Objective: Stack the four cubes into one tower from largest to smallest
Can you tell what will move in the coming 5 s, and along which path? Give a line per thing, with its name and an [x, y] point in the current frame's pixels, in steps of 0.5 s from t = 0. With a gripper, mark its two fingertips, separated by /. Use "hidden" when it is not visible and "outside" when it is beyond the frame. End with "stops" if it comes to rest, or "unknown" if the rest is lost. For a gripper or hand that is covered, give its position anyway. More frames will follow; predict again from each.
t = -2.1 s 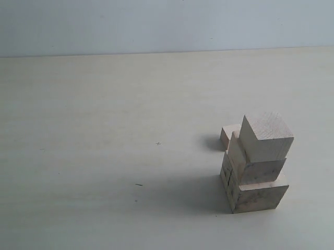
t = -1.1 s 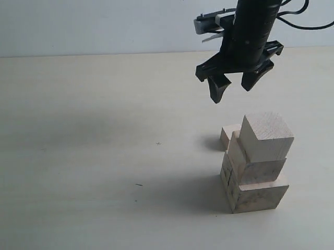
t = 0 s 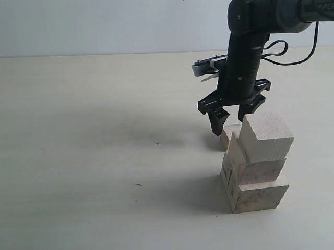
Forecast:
smallest wooden cube: [232, 137] [233, 137] [233, 137] [233, 126] [233, 112] [250, 68] [283, 27] [309, 89] [288, 106] [284, 113] [284, 110]
robot's right gripper: [217, 133]/[242, 123] [217, 133]/[243, 123] [219, 138]/[245, 128] [224, 143]/[241, 136] [218, 124]/[236, 118] [223, 74]/[244, 67] [263, 6]/[293, 5] [292, 84]/[322, 82] [263, 107]/[293, 103] [259, 115]/[288, 111] [256, 112]/[285, 107]

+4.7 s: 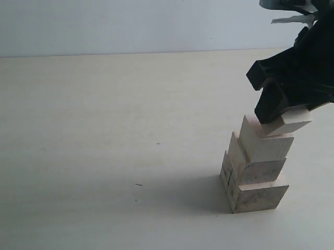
smallest wooden cube: [284, 115] [284, 107] [285, 103] [288, 111] [285, 115] [281, 119] [278, 119] [275, 118] stops
robot's right gripper: [259, 117]/[289, 112] [254, 107]/[283, 103] [259, 101]/[289, 96] [264, 113]/[294, 108] [260, 117]/[289, 112] [257, 120]/[286, 115] [256, 121]/[285, 116] [249, 121]/[287, 115] [247, 96]/[285, 91] [328, 79]/outside [327, 169]/[327, 169]

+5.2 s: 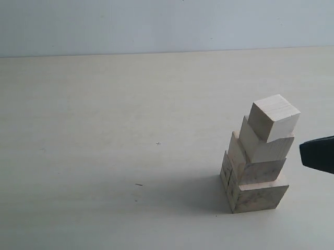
robot's right gripper: [304, 158]/[305, 158] [279, 145]/[280, 145] [272, 134]/[272, 134] [275, 138]/[275, 138] outside outside outside outside outside stops

